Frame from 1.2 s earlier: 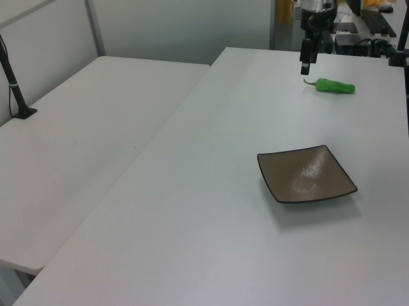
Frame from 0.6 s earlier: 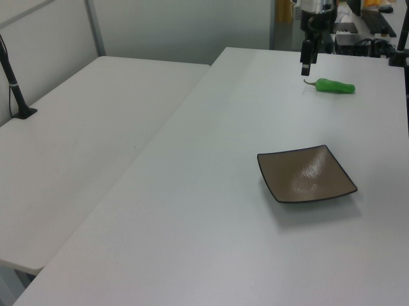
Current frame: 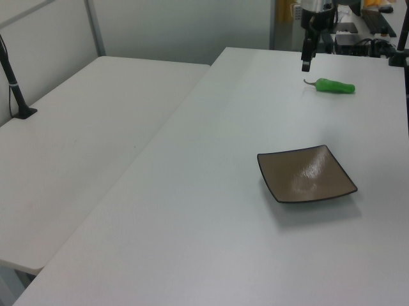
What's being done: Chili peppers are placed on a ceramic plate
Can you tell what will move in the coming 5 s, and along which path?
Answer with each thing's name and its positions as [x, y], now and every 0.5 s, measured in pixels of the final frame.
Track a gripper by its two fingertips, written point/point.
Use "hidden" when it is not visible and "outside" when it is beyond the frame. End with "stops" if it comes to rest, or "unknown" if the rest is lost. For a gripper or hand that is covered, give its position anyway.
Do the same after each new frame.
green chili pepper: [333, 86] [333, 86] [333, 86] [333, 86] [333, 86] [333, 86] [333, 86] [333, 86] [333, 86] [326, 88] [310, 95]
gripper: [311, 57]/[305, 70] [322, 42]/[317, 55] [326, 46]/[320, 59] [328, 54]/[320, 67] [332, 64]/[326, 77] [331, 72]/[326, 85] [330, 82]/[327, 94] [328, 86]/[328, 92] [330, 87]/[329, 92] [324, 90]/[322, 94] [305, 97]/[303, 101]

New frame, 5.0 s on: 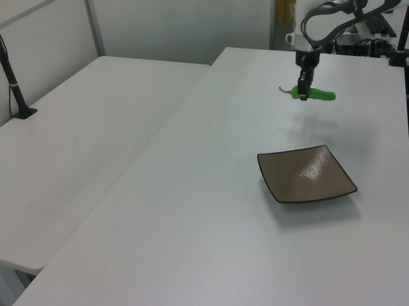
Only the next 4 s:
green chili pepper: [311, 94] [295, 110] [293, 128] [298, 156] [302, 181] stops
gripper: [306, 96]/[304, 101] [288, 113]/[286, 118] [287, 131]/[285, 137] [292, 149]/[289, 157] [292, 139]/[288, 154] [311, 102]/[305, 116] [312, 73]/[303, 85] [311, 75]/[303, 87] [311, 77]/[303, 89]

